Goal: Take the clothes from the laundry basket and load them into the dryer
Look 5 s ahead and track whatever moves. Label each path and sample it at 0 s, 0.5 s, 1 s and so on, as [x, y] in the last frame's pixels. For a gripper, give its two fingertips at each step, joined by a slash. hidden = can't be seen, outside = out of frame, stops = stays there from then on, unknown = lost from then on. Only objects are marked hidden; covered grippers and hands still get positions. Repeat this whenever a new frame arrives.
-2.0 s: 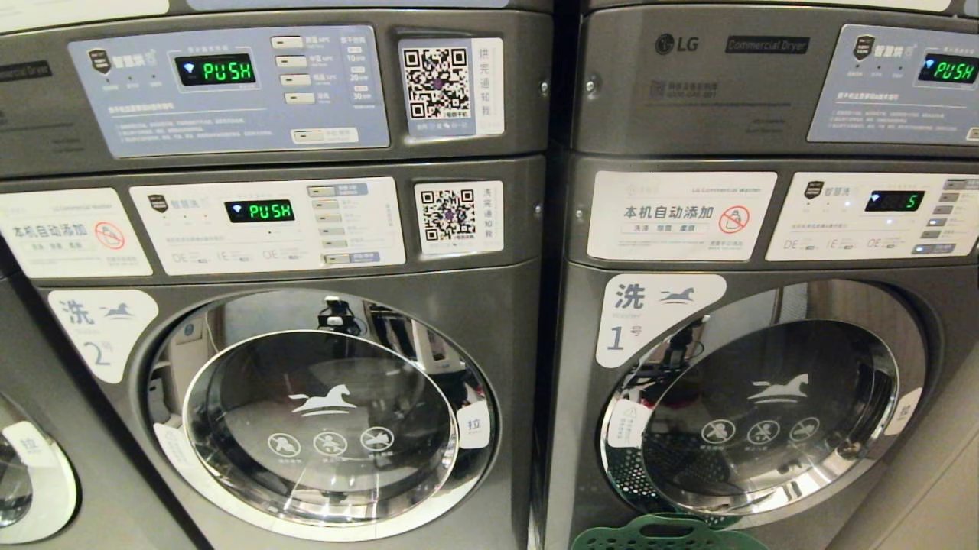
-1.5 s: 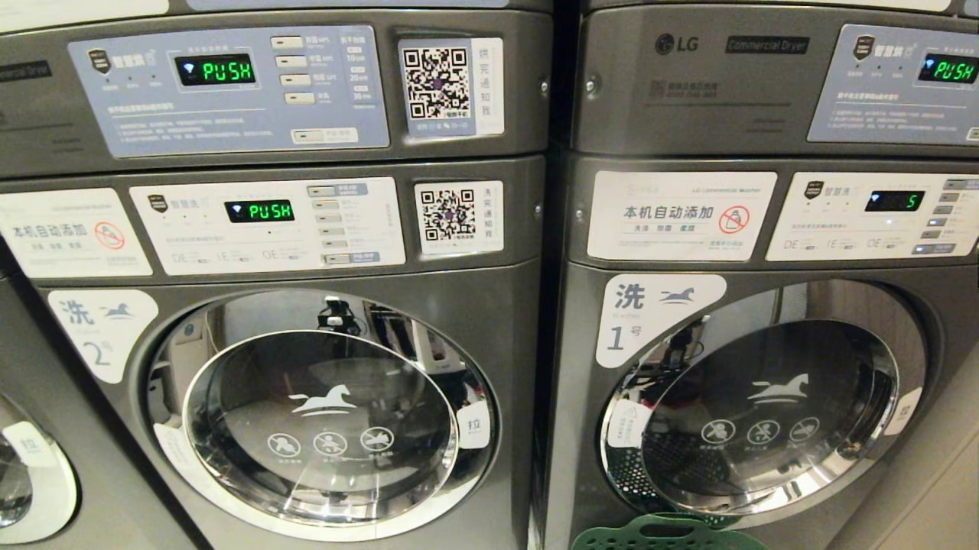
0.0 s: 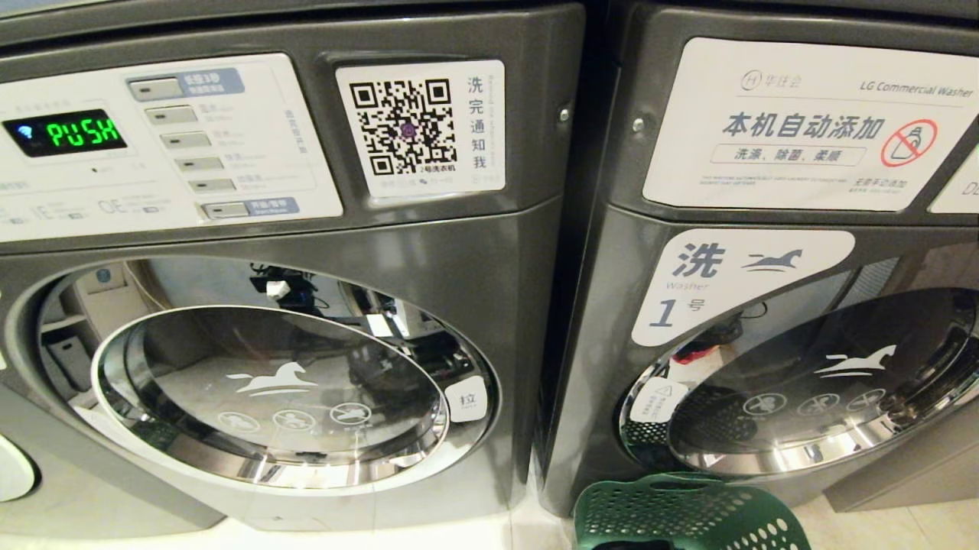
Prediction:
green laundry basket: [688, 526] [698, 521] [702, 514] [710, 509] [715, 506] [716, 506] [716, 506] [728, 505] [739, 504] [741, 498] [740, 485]
black garment: [642, 545] [643, 537] [651, 527] [658, 516] [661, 508] [662, 506] [662, 506] [671, 506] [679, 506] [680, 501] [677, 486]

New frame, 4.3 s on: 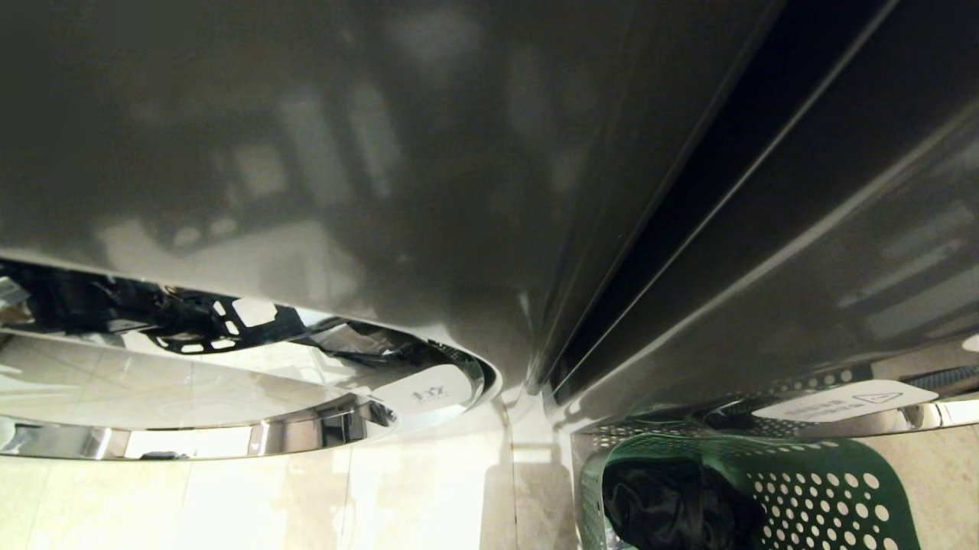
green laundry basket: [742, 503] [740, 490] [739, 477] [737, 464] stops
black garment: [681, 506] [678, 491] [675, 475] [673, 461] stops
right gripper: outside outside outside outside outside outside [821, 545]/[830, 540] [767, 524]/[773, 515] [753, 521]/[759, 512] [733, 522]/[741, 509] [713, 514]/[726, 481]

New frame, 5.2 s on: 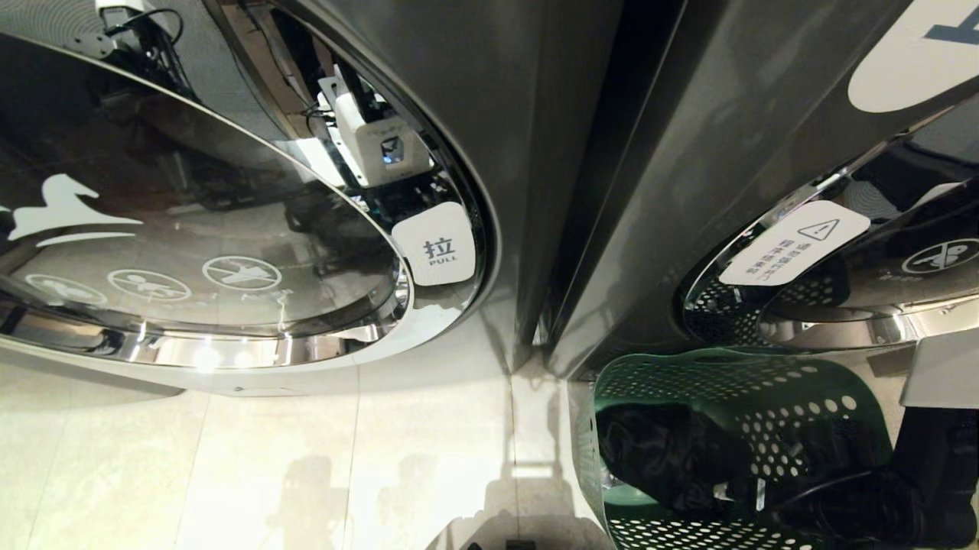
green laundry basket: [739, 464] [740, 464] [755, 464] [771, 464] [787, 466] [804, 469] stops
black garment: [675, 461] [676, 461] [691, 461] [707, 460] [726, 462] [747, 464] [754, 466] [754, 466] [758, 464] [763, 462] [767, 460]
right gripper: [705, 509]/[719, 469] [694, 493]/[709, 450] [714, 495]/[728, 453] [736, 498]/[748, 456] [748, 501]/[759, 460] [757, 505]/[768, 465] [755, 497]/[762, 473] [759, 494]/[763, 482] [775, 488]/[778, 478] [794, 480]/[796, 471] [813, 473]/[814, 464]

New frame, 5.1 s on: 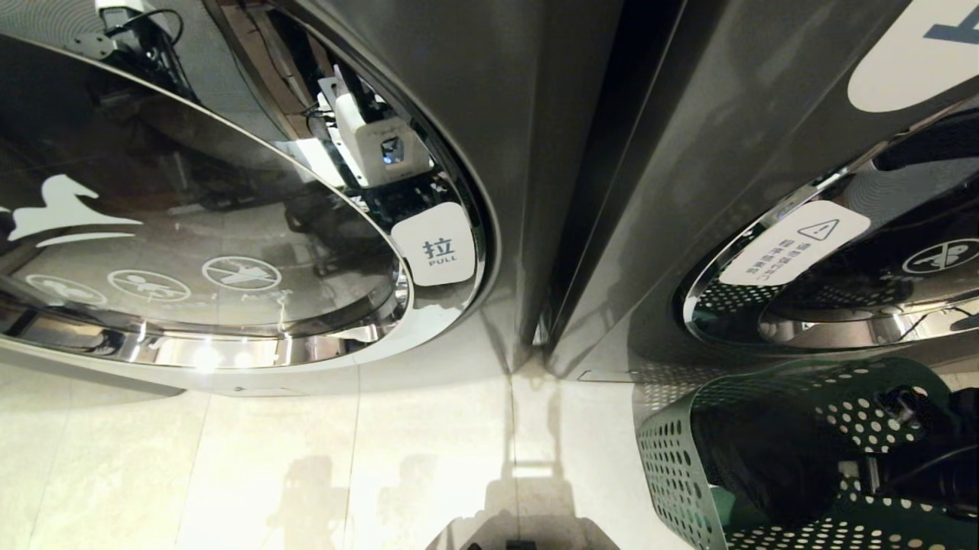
black garment: [768, 460] [791, 454] [828, 449] [867, 437] [893, 416] [888, 420] [878, 445] [862, 490] [840, 510] [826, 524] [826, 524]
right gripper: [815, 472]/[817, 463] [857, 468]/[859, 459] [920, 461]/[922, 452] [964, 457]/[965, 448] outside outside outside outside outside outside outside

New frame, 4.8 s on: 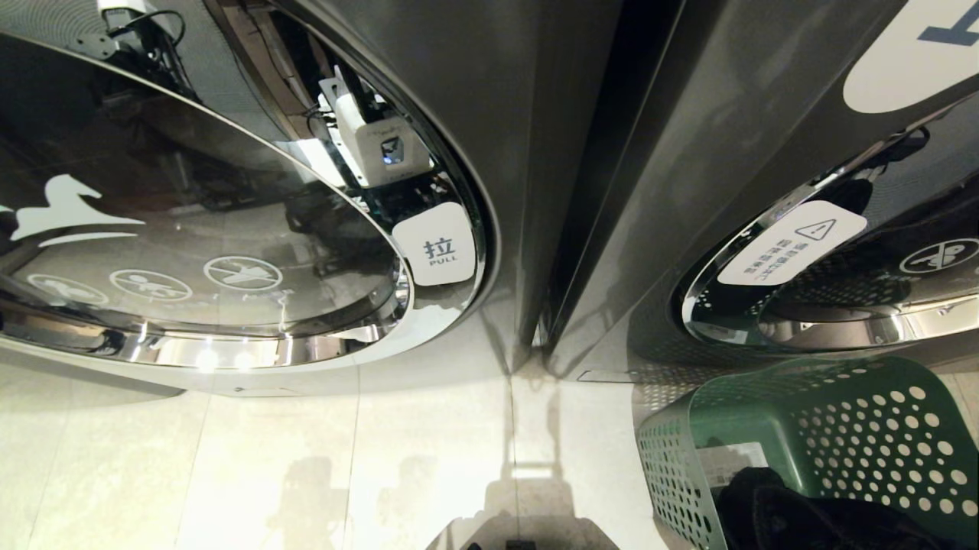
green laundry basket: [811, 469] [811, 469] [811, 469] [811, 469] [811, 469] [810, 470] [803, 473] [794, 480] [784, 488] [774, 496] [765, 502]
black garment: [826, 524] [826, 524] [826, 524] [826, 524] [826, 524] [825, 524] [819, 526] [813, 530] [805, 535] [798, 539] hidden

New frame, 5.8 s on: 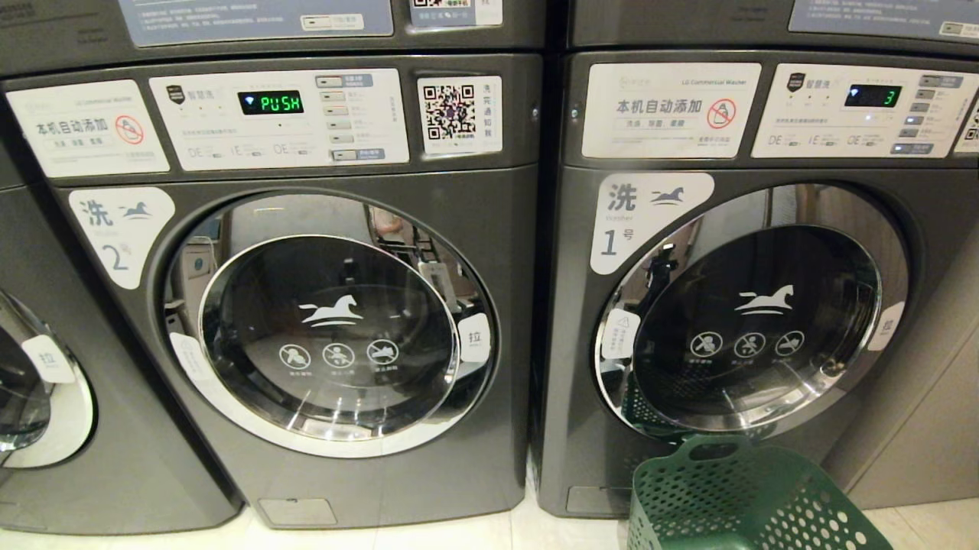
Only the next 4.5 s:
green laundry basket: [750, 513] [747, 516] [746, 516] [746, 516] [746, 516] [748, 516] [767, 516] [809, 515] [857, 513] [892, 512]

